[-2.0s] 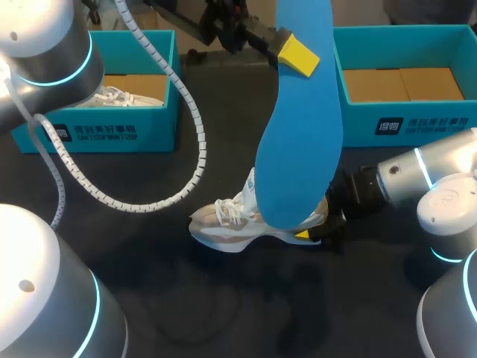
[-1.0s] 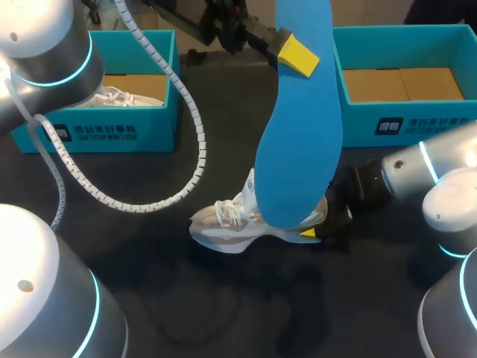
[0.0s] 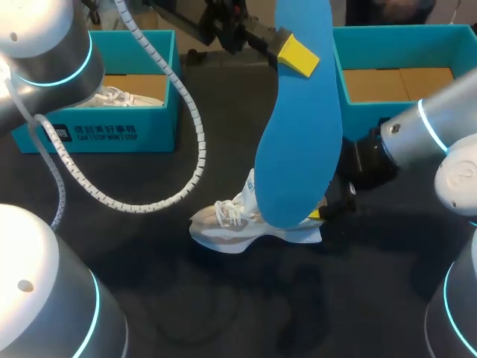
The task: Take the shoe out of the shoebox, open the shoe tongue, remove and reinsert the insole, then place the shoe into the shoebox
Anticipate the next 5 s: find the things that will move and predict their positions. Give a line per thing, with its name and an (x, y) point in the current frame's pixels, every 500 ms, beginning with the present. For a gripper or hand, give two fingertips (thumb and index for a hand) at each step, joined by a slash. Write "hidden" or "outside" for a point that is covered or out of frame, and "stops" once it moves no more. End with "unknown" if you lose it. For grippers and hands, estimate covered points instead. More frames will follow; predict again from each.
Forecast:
white and beige sneaker: (261, 216) (261, 216) (261, 216) (261, 216) (261, 216) (261, 216) (261, 216) (261, 216) (258, 215) (261, 205) (254, 190)
robot's right gripper: (309, 217)/(305, 183) (310, 214)/(306, 178) (309, 208)/(306, 174) (303, 212)/(300, 178) (302, 212)/(299, 179) (296, 209)/(292, 177) (288, 209)/(282, 178) (282, 213)/(277, 191) (273, 206)/(272, 204) (281, 200)/(281, 200) (271, 193)/(271, 192)

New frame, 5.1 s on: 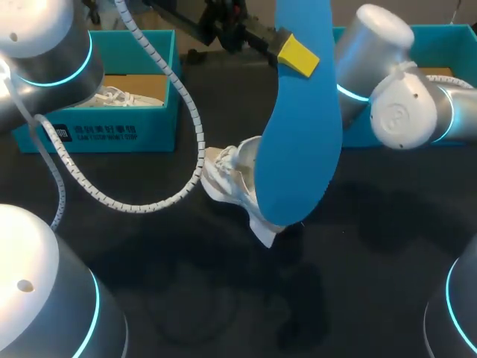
white and beige sneaker: (253, 187) (261, 192) (270, 196) (258, 199) (254, 203) stops
robot's left gripper: (314, 69)/(315, 68) (314, 69)/(315, 68) (314, 69)/(315, 68) (314, 69)/(315, 68) (314, 69)/(315, 68) (314, 69)/(315, 68) (314, 70)/(315, 68) (314, 70)/(315, 68) (314, 70)/(315, 68) (314, 70)/(315, 68) (312, 81)/(313, 80)
robot's right gripper: (271, 192)/(271, 192) (280, 197)/(281, 197) (288, 205)/(290, 206) (274, 210)/(275, 210) (259, 210)/(271, 213) (256, 201)/(288, 213) (259, 186)/(290, 199) (282, 155)/(301, 173) (298, 148)/(309, 171) (305, 129)/(310, 156) (304, 130)/(309, 157)

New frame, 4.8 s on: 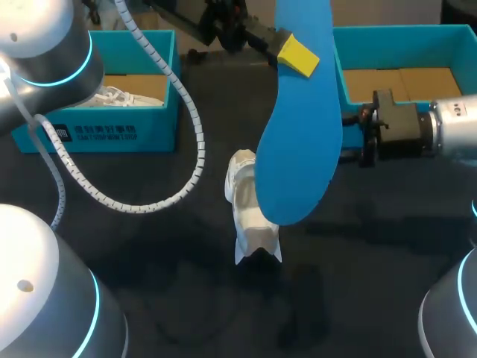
blue and black insole: (302, 115) (279, 105) (246, 90) (232, 92) (219, 94) (214, 97) (214, 102) (213, 114) (214, 115) (218, 106) (225, 105)
robot's left gripper: (314, 70)/(315, 68) (291, 75)/(291, 76) (248, 79)/(248, 81) (234, 78)/(234, 81) (224, 91)/(223, 93) (216, 102)/(216, 105) (217, 105)/(217, 106) (216, 122)/(216, 124) (217, 128)/(217, 129) (223, 109)/(222, 110) (227, 112)/(227, 114)
robot's right gripper: (304, 130)/(309, 157) (304, 129)/(309, 157) (304, 130)/(309, 157) (305, 129)/(309, 157) (304, 129)/(309, 157) (304, 130)/(309, 157) (304, 130)/(309, 157) (307, 119)/(310, 147) (294, 103)/(296, 133) (273, 105)/(277, 136) (274, 94)/(278, 127)

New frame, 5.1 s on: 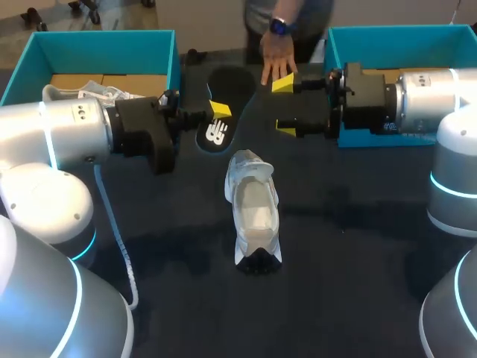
blue and black insole: (227, 107) (236, 115) (238, 121) (240, 120) (242, 119) (246, 122) (249, 131) (248, 137) stops
human hand: (262, 63)/(264, 84) (265, 73)/(275, 90) outside outside outside outside outside outside outside outside outside
robot's left gripper: (229, 113)/(229, 114) (240, 122)/(240, 124) (243, 127)/(242, 128) (246, 128)/(246, 129) (247, 129)/(246, 131) (234, 121)/(227, 138) (230, 106)/(209, 129) (235, 94)/(205, 116) (244, 94)/(208, 115) (256, 82)/(214, 101) (268, 85)/(222, 93)
robot's right gripper: (273, 90)/(277, 123) (261, 84)/(265, 116) (252, 88)/(254, 106) (245, 100)/(245, 109) (242, 103)/(242, 105) (248, 105)/(248, 106) (250, 114)/(250, 116) (250, 120)/(250, 122) (248, 122)/(248, 124) stops

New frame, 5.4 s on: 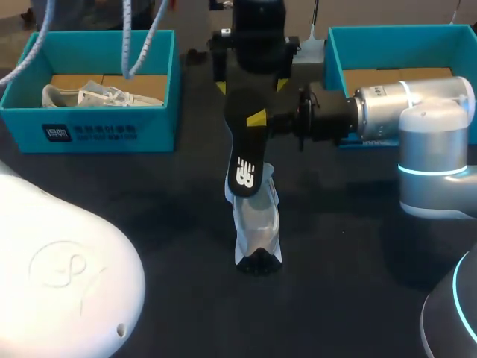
blue and black insole: (246, 141) (249, 141) (252, 139) (252, 138) (252, 136) (252, 134) (251, 135) (249, 137) (248, 135) (241, 137) (233, 139)
human hand: outside outside outside (265, 73)/(271, 84) (283, 47)/(284, 57) (312, 13)/(307, 22) (330, 19)/(336, 26) (276, 55)/(287, 60) outside outside outside
robot's left gripper: (273, 87)/(227, 90) (277, 86)/(232, 88) (278, 85)/(233, 90) (266, 84)/(220, 93) (245, 88)/(202, 99) (227, 94)/(190, 109) (214, 84)/(190, 109) (212, 78)/(202, 111) (211, 79)/(205, 114) (218, 87)/(218, 122) (232, 97)/(232, 118)
robot's right gripper: (247, 125)/(247, 126) (250, 124)/(250, 126) (253, 123)/(253, 125) (254, 122)/(254, 123) (254, 118)/(254, 119) (253, 115)/(253, 117) (253, 116)/(253, 118) (251, 119)/(252, 121) (252, 117)/(252, 118) (244, 117)/(244, 119) (234, 120)/(234, 122)

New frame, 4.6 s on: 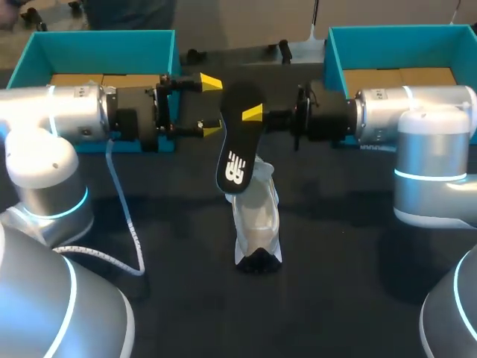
blue and black insole: (239, 137) (232, 139) (230, 140) (230, 142) (222, 147) (218, 145) (216, 144) (216, 144) (208, 144) stops
human hand: outside outside outside outside outside outside outside outside (252, 12)/(245, 20) (253, 27)/(258, 33) outside
robot's left gripper: (222, 88)/(222, 123) (233, 100)/(233, 115) (238, 109)/(238, 114) (238, 112)/(238, 115) (235, 121)/(235, 124) (232, 118)/(232, 121) (232, 118)/(232, 121) (232, 118)/(232, 121) (233, 128)/(233, 131) (236, 143)/(236, 146) (236, 144)/(236, 147)
robot's right gripper: (242, 119)/(242, 120) (233, 121)/(233, 122) (231, 121)/(231, 123) (232, 122)/(232, 127) (250, 122)/(257, 142) (257, 119)/(266, 136) (272, 140)/(279, 142) (284, 144)/(284, 133) (295, 153)/(296, 126) (304, 169)/(306, 136) (310, 174)/(307, 138)

